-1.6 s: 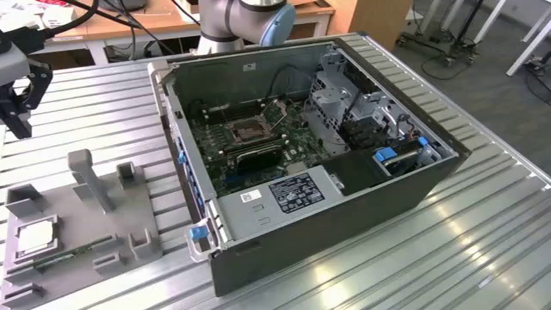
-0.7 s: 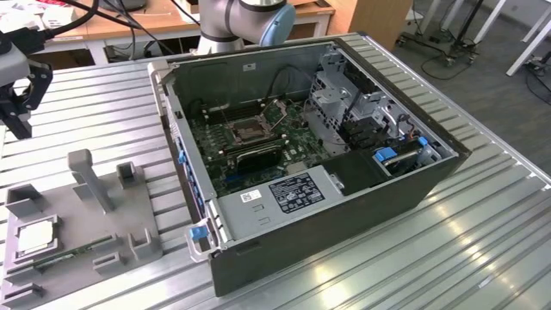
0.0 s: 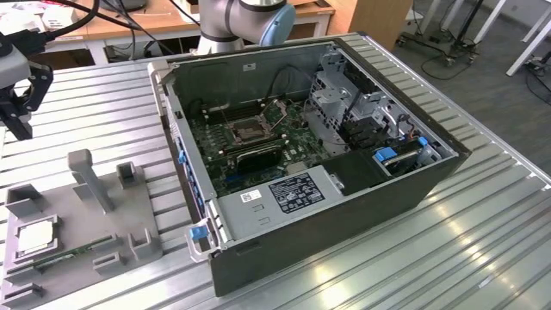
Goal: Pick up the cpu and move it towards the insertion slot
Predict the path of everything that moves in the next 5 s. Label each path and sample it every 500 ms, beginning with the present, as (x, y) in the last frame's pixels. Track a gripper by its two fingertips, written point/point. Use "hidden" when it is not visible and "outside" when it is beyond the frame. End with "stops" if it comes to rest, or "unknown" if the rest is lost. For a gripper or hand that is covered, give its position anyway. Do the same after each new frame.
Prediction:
black robot gripper: (22, 139)/(29, 138) (22, 141)/(30, 139) (23, 141)/(30, 140) (23, 142)/(31, 140) (24, 143)/(32, 141) (25, 143)/(32, 142) (25, 144)/(33, 143) (25, 146)/(32, 144) (24, 148)/(32, 146) (24, 149)/(32, 148) (24, 152)/(32, 150)

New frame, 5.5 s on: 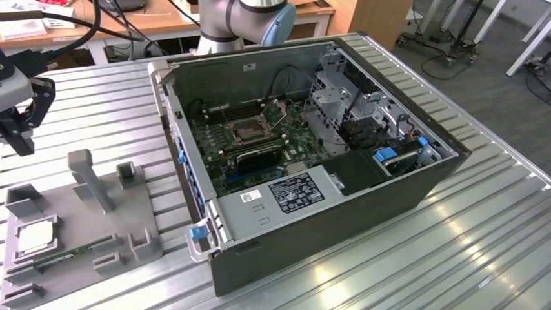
black robot gripper: (23, 155)/(31, 153) (23, 158)/(30, 156) (22, 160)/(30, 159) (22, 163)/(30, 161) (22, 165)/(30, 164) (22, 168)/(30, 166) (22, 169)/(30, 167) (22, 170)/(30, 168) (22, 171)/(30, 169) (22, 173)/(30, 172) (25, 177)/(32, 176)

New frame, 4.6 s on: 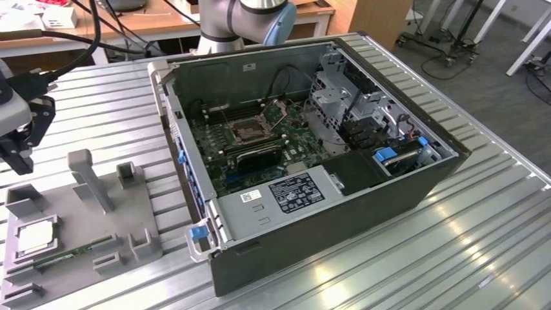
black robot gripper: (22, 174)/(30, 172) (25, 178)/(33, 177) (28, 183)/(36, 181) (29, 187)/(37, 185) (30, 192)/(38, 189) (31, 195)/(39, 192) (31, 196)/(39, 193) (31, 196)/(39, 193) (31, 196)/(39, 194) (34, 198)/(41, 195) (36, 199)/(43, 197)

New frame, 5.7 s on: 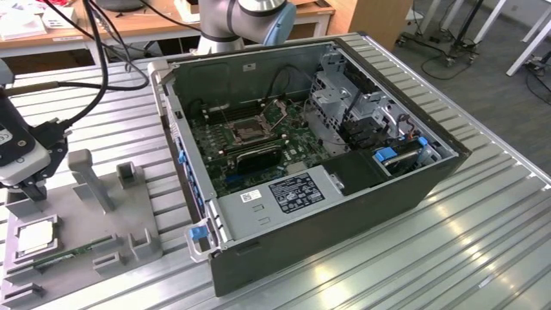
black robot gripper: (36, 201)/(44, 198) (36, 203)/(43, 201) (35, 205)/(42, 202) (34, 206)/(41, 203) (34, 206)/(41, 203) (34, 206)/(42, 204) (35, 208)/(43, 206) (34, 211)/(42, 209) (32, 215)/(40, 212) (30, 218)/(38, 215) (28, 221)/(36, 219)

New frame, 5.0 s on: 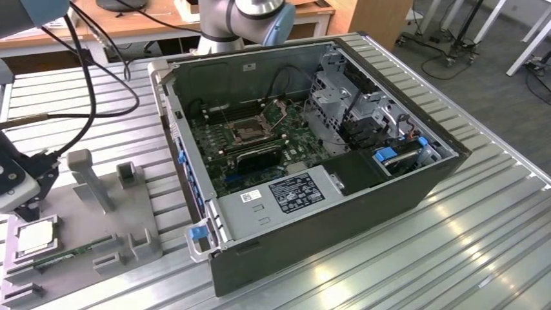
black robot gripper: (28, 221)/(36, 219) (27, 226)/(34, 223) (26, 228)/(34, 226) (26, 231)/(34, 228) (26, 233)/(34, 230) (27, 235)/(34, 233) stops

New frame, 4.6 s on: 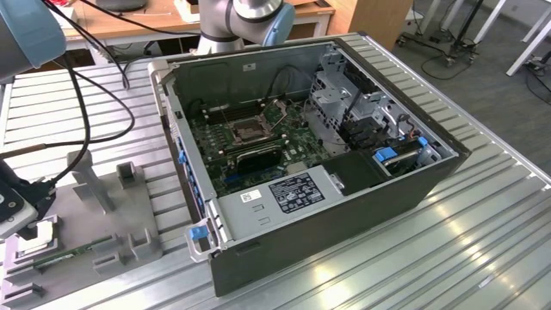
black robot gripper: (28, 239)/(35, 237) (28, 239)/(35, 237) (28, 239)/(36, 237) (29, 239)/(37, 236) (29, 239)/(37, 236) (29, 239)/(37, 236) (29, 239)/(37, 236) (29, 239)/(39, 235) (24, 240)/(42, 234) (20, 241)/(46, 232) (15, 243)/(50, 230)

